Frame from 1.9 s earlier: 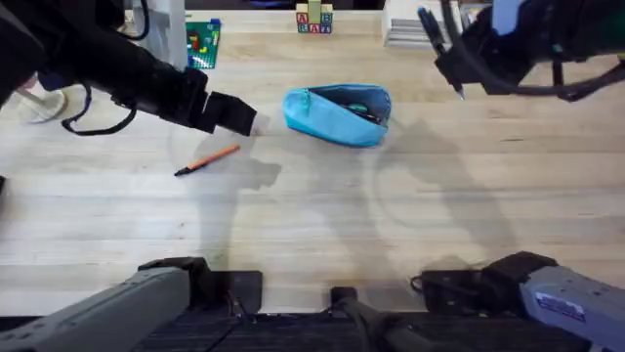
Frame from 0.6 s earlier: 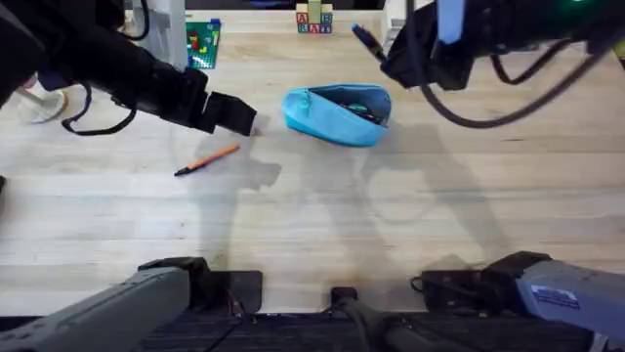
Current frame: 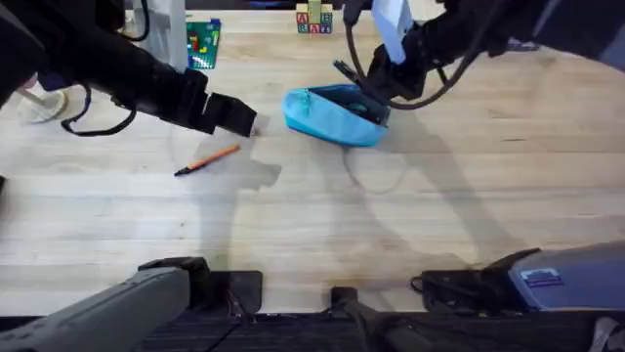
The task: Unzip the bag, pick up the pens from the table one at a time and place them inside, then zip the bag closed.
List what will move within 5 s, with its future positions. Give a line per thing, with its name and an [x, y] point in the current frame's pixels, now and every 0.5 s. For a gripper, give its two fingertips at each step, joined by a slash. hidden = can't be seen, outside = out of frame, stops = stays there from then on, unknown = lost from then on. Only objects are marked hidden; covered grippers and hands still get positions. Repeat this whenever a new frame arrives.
dark pen with blue tip: [362, 84] hidden [351, 110] stops
robot's left gripper: [201, 117]/[246, 128] [201, 119]/[246, 130] [201, 119]/[246, 130] [200, 119]/[245, 130] [200, 118]/[245, 129] [176, 117]/[225, 132] [183, 119]/[218, 149] [195, 125]/[223, 152] [202, 135]/[227, 162] [204, 142]/[229, 168] [209, 145]/[223, 161]
robot's right gripper: [361, 87]/[361, 87] [350, 107]/[350, 107] [345, 127]/[354, 91] [358, 110]/[375, 68] [397, 119]/[426, 68] [442, 166]/[475, 109] [448, 176]/[482, 119] stops

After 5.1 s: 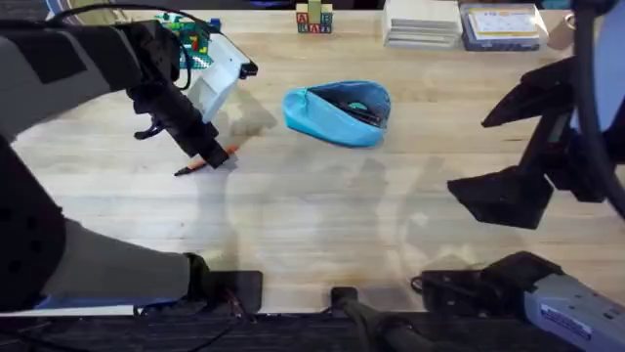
orange pen: [207, 160] [204, 154] [208, 154] [208, 118] [214, 109] [242, 97] [286, 85] [338, 68] [362, 69] [357, 77] [353, 86]
robot's left gripper: [210, 147]/[222, 159] [215, 152]/[216, 152] [220, 151]/[220, 151] [217, 115]/[217, 115] [215, 101]/[215, 102] [232, 95]/[232, 95] [287, 77]/[287, 77] [344, 66]/[345, 66] [371, 66]/[371, 66] [367, 74]/[367, 74] [363, 89]/[363, 89]
robot's right gripper: [449, 178]/[482, 121] [451, 183]/[483, 127] [451, 184]/[484, 127] [451, 183]/[483, 126] [450, 182]/[485, 129] [452, 189]/[488, 137] stops

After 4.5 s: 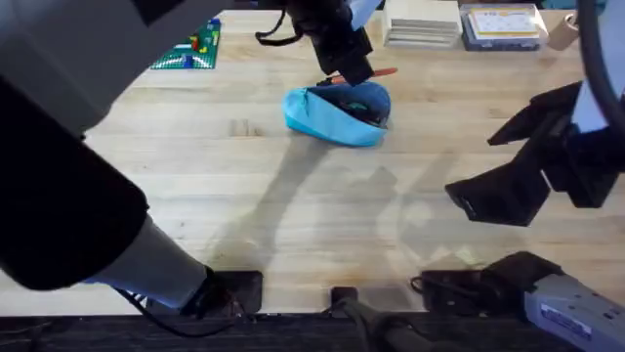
orange pen: [357, 77] [353, 86] [349, 94] [348, 103] [350, 109] stops
robot's left gripper: [367, 74]/[367, 74] [363, 89]/[363, 89] [357, 95]/[358, 95] [352, 87]/[361, 106] [349, 80]/[365, 114] [344, 54]/[365, 92] [334, 44]/[362, 82] [299, 37]/[334, 71] [265, 63]/[297, 92] [261, 66]/[288, 98] [261, 66]/[288, 98]

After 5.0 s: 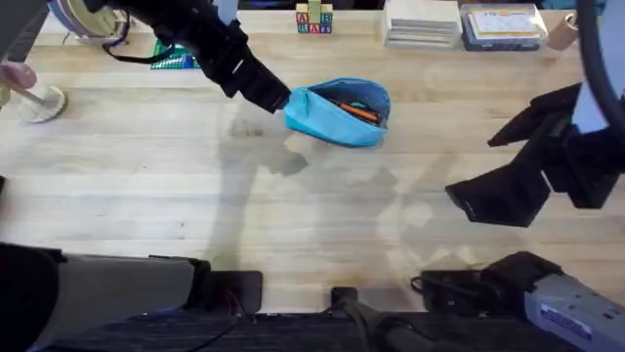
robot's left gripper: [261, 66]/[288, 98] [253, 72]/[277, 105] [222, 75]/[237, 115] [225, 73]/[231, 115] stops
robot's right gripper: [448, 182]/[490, 139] [441, 166]/[488, 133] [406, 141]/[458, 125] [368, 143]/[425, 129] [360, 137]/[418, 126] [334, 113]/[395, 107] [305, 123]/[364, 124] [273, 100]/[335, 104] [281, 93]/[341, 103] [277, 110]/[330, 118] [280, 101]/[329, 113]

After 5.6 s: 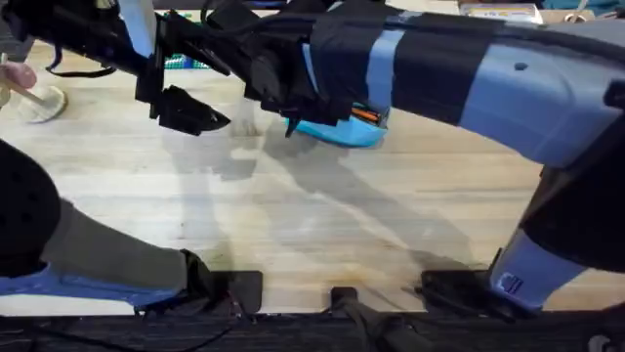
robot's left gripper: [229, 72]/[233, 115] [229, 71]/[232, 114] [229, 71]/[232, 114] [229, 71]/[232, 114] [229, 71]/[232, 114] [229, 71]/[232, 114] [229, 71]/[232, 114] [229, 71]/[232, 114] [229, 71]/[232, 114] [233, 80]/[235, 119] [254, 76]/[252, 117]
robot's right gripper: [283, 96]/[328, 108] [285, 96]/[329, 106] [282, 91]/[327, 100] [290, 90]/[326, 97] [293, 94]/[324, 99] [301, 97]/[317, 99] [308, 96]/[308, 96] [307, 96]/[308, 96] [308, 87]/[308, 87] stops

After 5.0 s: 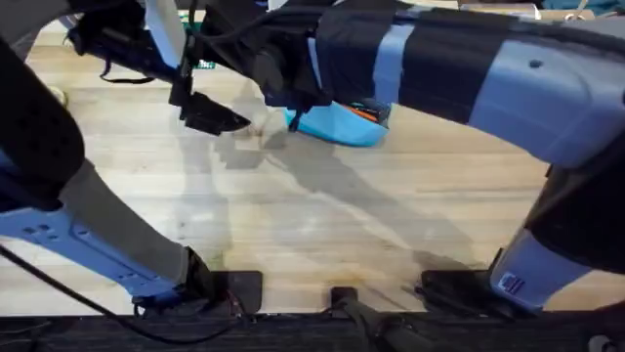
robot's left gripper: [254, 76]/[252, 117] [276, 76]/[274, 114] [288, 66]/[287, 105] [294, 59]/[296, 96] [296, 67]/[297, 100] [296, 69]/[298, 101] [297, 81]/[297, 88] [298, 85]/[298, 85] stops
robot's right gripper: [308, 85]/[308, 85] [308, 85]/[308, 85] [308, 85]/[308, 85] [308, 85]/[308, 85] [308, 85]/[308, 85] [308, 85]/[308, 85] [308, 85]/[308, 85] [312, 88]/[312, 88] [327, 93]/[327, 93] [338, 98]/[338, 98] [347, 97]/[347, 97]

